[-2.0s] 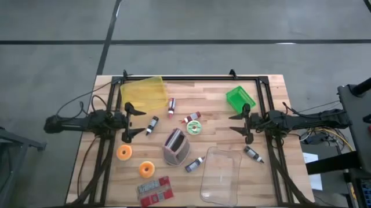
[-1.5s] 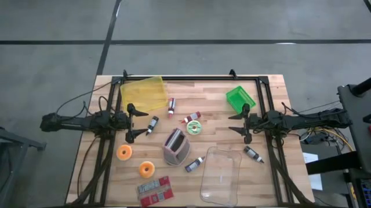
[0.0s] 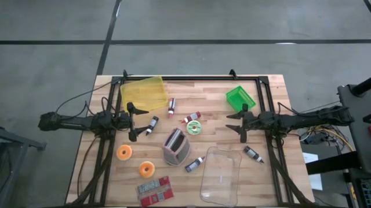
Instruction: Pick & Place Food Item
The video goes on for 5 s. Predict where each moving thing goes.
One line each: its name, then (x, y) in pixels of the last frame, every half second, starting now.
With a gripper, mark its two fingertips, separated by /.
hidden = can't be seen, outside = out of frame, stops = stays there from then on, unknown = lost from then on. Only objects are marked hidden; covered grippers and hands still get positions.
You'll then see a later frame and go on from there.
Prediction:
black food coloring bottle: (152, 125) (152, 125) (152, 125) hidden hidden hidden hidden hidden (153, 106) (155, 101) (160, 98)
robot's left gripper: (149, 112)/(151, 127) (147, 109)/(150, 123) (149, 115)/(153, 127) (150, 118)/(157, 129) (149, 120)/(157, 130) (148, 120)/(156, 129) (149, 123)/(151, 126) (151, 121)/(152, 124) (149, 112)/(151, 114) (156, 101)/(158, 104) (159, 98)/(161, 101)

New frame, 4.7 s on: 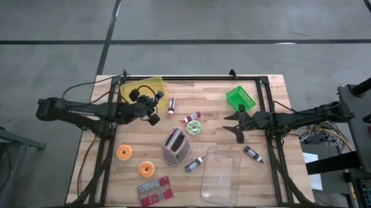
black food coloring bottle: (157, 98) (162, 98) (171, 98) (183, 99) (190, 102) (190, 104) (190, 104) stops
robot's left gripper: (156, 99)/(158, 101) (160, 95)/(162, 98) (170, 98)/(171, 101) (180, 95)/(180, 98) (186, 97)/(185, 101) stops
robot's right gripper: (222, 127)/(223, 119) (222, 126)/(224, 118) (222, 120)/(223, 112) (214, 119)/(215, 110) (205, 112)/(208, 103) (201, 111)/(203, 102) (195, 108)/(199, 98) (190, 110)/(193, 100) (191, 109)/(193, 101) stops

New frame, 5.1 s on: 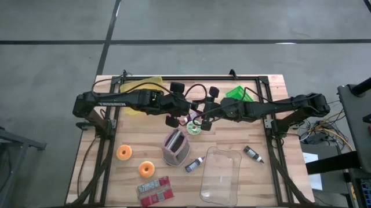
black food coloring bottle: (191, 106) (199, 105) (206, 104) (204, 105) (195, 108) stops
robot's left gripper: (186, 97)/(185, 104) (177, 86)/(178, 99) (178, 93)/(180, 108) (184, 95)/(185, 111) (192, 98)/(192, 114) (195, 99)/(194, 115) (194, 99)/(194, 115) (195, 99)/(195, 116) (195, 103)/(195, 112) stops
robot's right gripper: (191, 108)/(192, 103) (193, 106)/(194, 101) (213, 103)/(215, 97) (211, 111)/(212, 105) (202, 112)/(203, 105) stops

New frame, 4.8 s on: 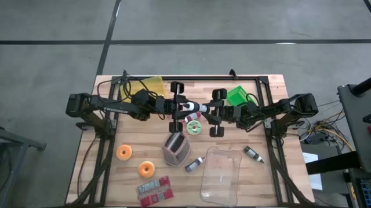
black food coloring bottle: (197, 107) (196, 106) (182, 98) (165, 87) (155, 86) (148, 91) (146, 91) (143, 92) (143, 93) (142, 94) (138, 92)
robot's left gripper: (197, 104)/(197, 110) (196, 104)/(196, 108) (183, 96)/(183, 100) (167, 85)/(169, 88) (157, 85)/(160, 87) (148, 88)/(150, 90) (146, 89)/(148, 91) (143, 91)/(146, 92) (142, 93)/(145, 94) (143, 94)/(146, 95) (140, 90)/(142, 91)
robot's right gripper: (201, 112)/(201, 105) (193, 114)/(195, 100) (205, 122)/(206, 110) (216, 122)/(219, 112) (217, 127)/(219, 116) (218, 131)/(219, 120) stops

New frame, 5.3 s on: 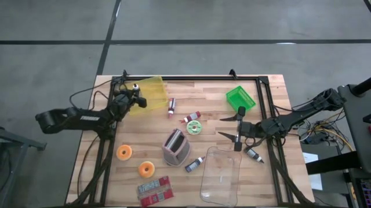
black food coloring bottle: (136, 90) (137, 91) (139, 91) (141, 94) (142, 94) stops
yellow plastic tray: (144, 95) (145, 95) (146, 95) (147, 96) (149, 98) (151, 101) (152, 102) stops
pink-capped food coloring bottle: (172, 107) (172, 107) (172, 107) (173, 107) (174, 107) (175, 108) (176, 108) (177, 108) (181, 109) stops
robot's left gripper: (137, 89)/(139, 90) (138, 90)/(141, 91) (140, 92)/(143, 92) (139, 92)/(146, 94) (141, 91)/(148, 93) (141, 90)/(147, 93) (143, 92)/(149, 95) (145, 91)/(151, 96) (142, 89)/(148, 92) stops

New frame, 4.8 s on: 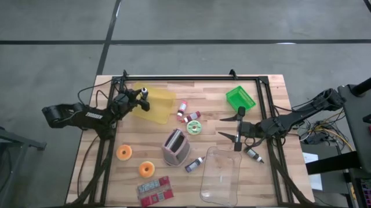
robot's left gripper: (143, 90)/(149, 93) (142, 88)/(151, 94) (148, 88)/(155, 95) (163, 100)/(165, 111) (165, 105)/(166, 117) stops
robot's right gripper: (218, 132)/(219, 120) (218, 132)/(219, 121) (218, 132)/(219, 121) (218, 134)/(219, 123) (220, 133)/(222, 123) (232, 134)/(234, 125) (242, 146)/(244, 137) (253, 158)/(256, 150) (258, 163)/(262, 155) (261, 169)/(265, 161) (260, 166)/(264, 158)

